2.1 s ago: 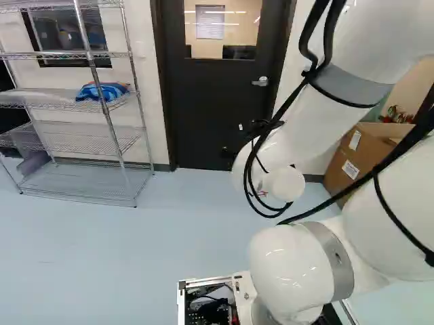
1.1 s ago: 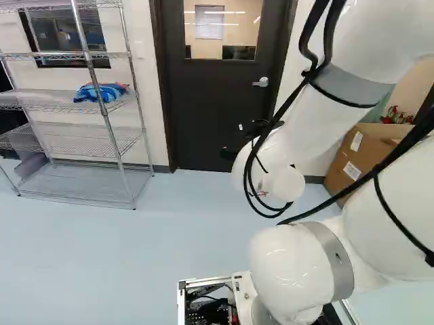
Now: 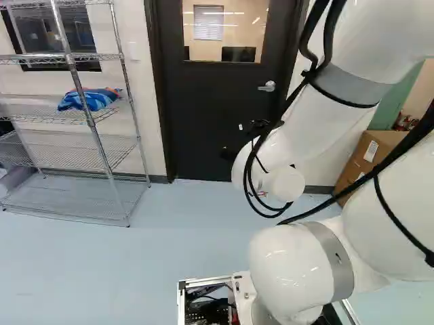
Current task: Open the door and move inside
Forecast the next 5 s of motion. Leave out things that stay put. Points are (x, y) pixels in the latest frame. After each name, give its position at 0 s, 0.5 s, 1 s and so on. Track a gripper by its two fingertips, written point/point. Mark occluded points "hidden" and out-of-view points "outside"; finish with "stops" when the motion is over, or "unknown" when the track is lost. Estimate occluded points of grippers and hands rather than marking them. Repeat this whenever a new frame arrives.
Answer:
black door with window: (222, 86) (206, 90) (190, 94) (177, 98) (177, 102) stops
robot's right gripper: (225, 147)/(254, 146) (225, 147)/(254, 146) (225, 147)/(254, 146) (225, 147)/(254, 146) (225, 147)/(254, 146) (224, 147)/(254, 146) (224, 145)/(252, 144) (224, 137)/(252, 136) (225, 127)/(253, 126) (225, 117)/(253, 117) (226, 108)/(253, 107)

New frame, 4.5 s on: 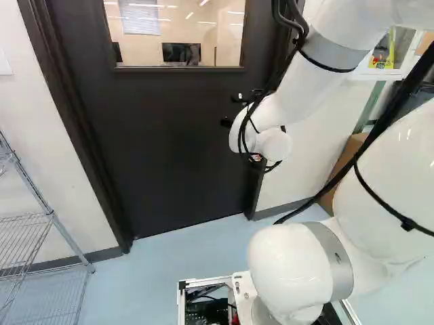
robot's right gripper: (225, 117)/(253, 117) (226, 108)/(253, 107) (224, 99)/(251, 97) (220, 92)/(247, 87) (221, 90)/(247, 85) (220, 94)/(246, 90) (220, 102)/(245, 97) (220, 110)/(244, 105) (220, 116)/(244, 112) (220, 123)/(243, 119) (220, 129)/(243, 124)

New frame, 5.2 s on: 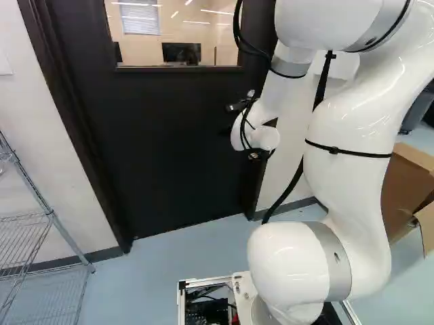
black door with window: (175, 105) (175, 105) (174, 105) (173, 104) (172, 104) (168, 102) (165, 101) (161, 100) (158, 99) stops
robot's right gripper: (220, 129)/(243, 125) (220, 127)/(242, 122) (217, 124)/(238, 119) (217, 121)/(238, 116) (217, 118)/(237, 114) (214, 116)/(234, 112) (210, 114)/(229, 110) (206, 111)/(224, 107) (203, 110)/(221, 106) (203, 111)/(221, 107) (205, 113)/(224, 109)

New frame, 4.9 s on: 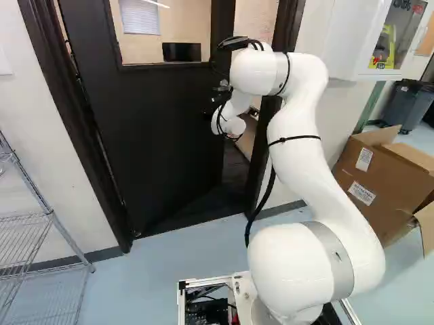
robot's right gripper: (205, 113)/(224, 109) (208, 114)/(228, 112) (212, 116)/(233, 115) (215, 119)/(237, 118) (216, 122)/(240, 122) (218, 126)/(242, 125) (220, 130)/(245, 130) (221, 135)/(248, 134) (224, 140)/(252, 139) stops

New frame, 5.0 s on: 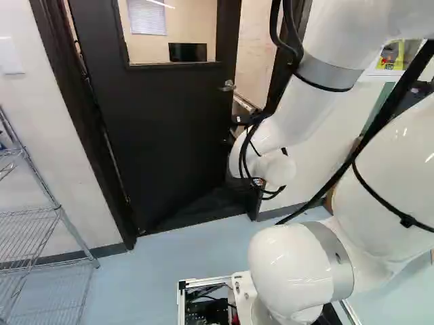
black door with window: (164, 98) (182, 98) (201, 97) (210, 98) (205, 102) (189, 106) (195, 110) (199, 114) stops

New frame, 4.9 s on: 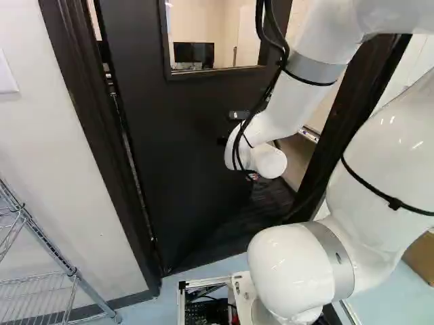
black door with window: (200, 114) (200, 114) (199, 114) (196, 113) (192, 112) (187, 111) (183, 110) (178, 109) (173, 108) (168, 108) (163, 107)
robot's right gripper: (223, 137)/(250, 137) (220, 134)/(246, 134) (218, 131)/(244, 133) (213, 130)/(239, 131) (208, 129)/(233, 130) (203, 128)/(228, 129) (200, 126)/(225, 128) (198, 125)/(222, 127) (193, 124)/(217, 126) (188, 123)/(212, 124) (182, 122)/(206, 123)

